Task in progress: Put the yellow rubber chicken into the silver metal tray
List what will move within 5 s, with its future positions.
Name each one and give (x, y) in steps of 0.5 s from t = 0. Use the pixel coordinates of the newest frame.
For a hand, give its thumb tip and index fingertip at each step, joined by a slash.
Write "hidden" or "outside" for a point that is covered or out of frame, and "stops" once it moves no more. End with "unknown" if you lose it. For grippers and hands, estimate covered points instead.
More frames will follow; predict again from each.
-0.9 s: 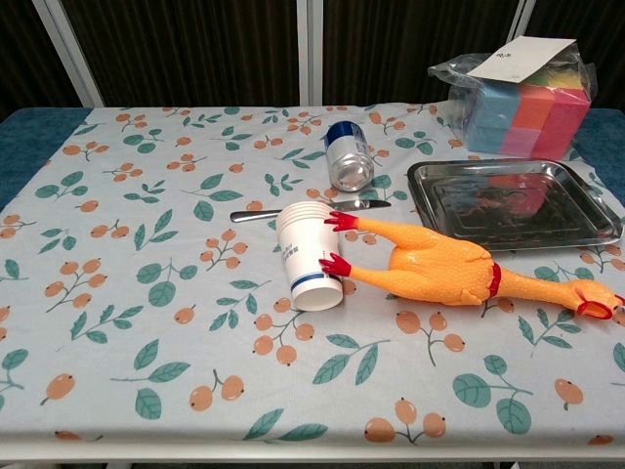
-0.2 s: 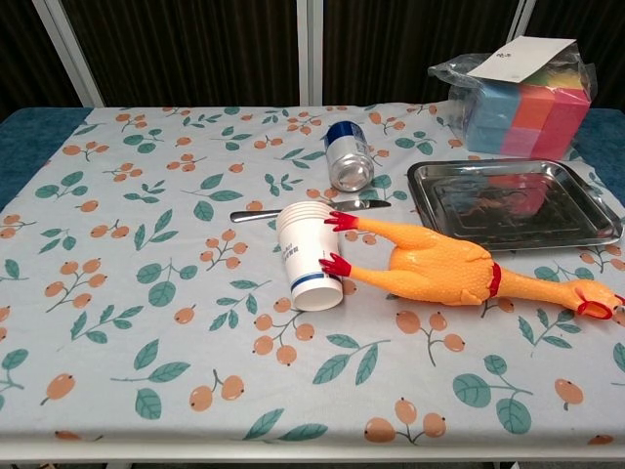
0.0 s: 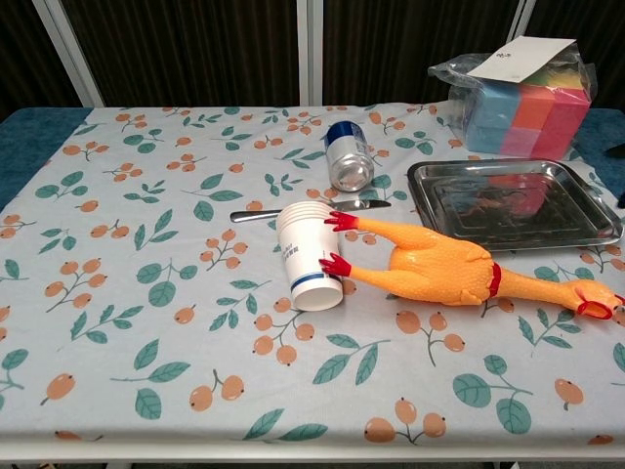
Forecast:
yellow rubber chicken: (463, 270) (463, 270) (463, 270) (465, 248) (464, 147) (375, 23) (240, 30) (193, 41) (199, 44) (204, 44) (215, 39)
right robot hand: (619, 204)/(605, 152) (559, 274)/(525, 218) (527, 312)/(488, 253) (529, 273)/(501, 234) (542, 158)/(521, 127) (492, 17)/(485, 0) outside (294, 4)/(287, 0) (281, 15)/(279, 0) (274, 21)/(276, 0) (276, 20)/(278, 0)
left robot hand: outside outside outside outside outside (48, 56)/(27, 4) (120, 35)/(106, 1) (147, 52)/(142, 5) (157, 57)/(151, 12) (161, 60)/(157, 15) (161, 49)/(152, 8)

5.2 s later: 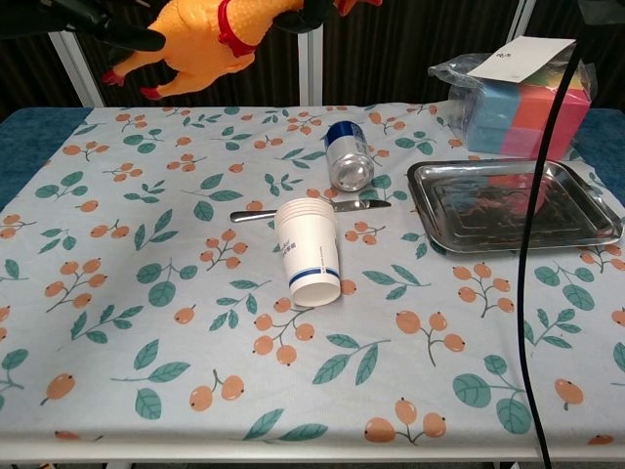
yellow rubber chicken: (222, 35) (226, 47) (253, 63) (203, 55) (205, 51) (208, 51) (239, 55) (415, 61) (547, 148) (528, 192) (532, 203)
right robot hand: (275, 20)/(278, 0) (282, 32)/(291, 4) (314, 30)/(318, 3) (269, 19)/(275, 0) (273, 36)/(284, 7) (280, 40)/(292, 9) (312, 40)/(320, 7) (490, 55)/(516, 23) (623, 153)/(605, 126) (618, 212)/(576, 183) outside
left robot hand: (162, 42)/(149, 4) (158, 65)/(147, 12) (136, 77)/(123, 21) (173, 93)/(164, 31) (173, 78)/(162, 23) (173, 75)/(160, 20) (157, 68)/(140, 31) (50, 76)/(21, 27) outside outside outside

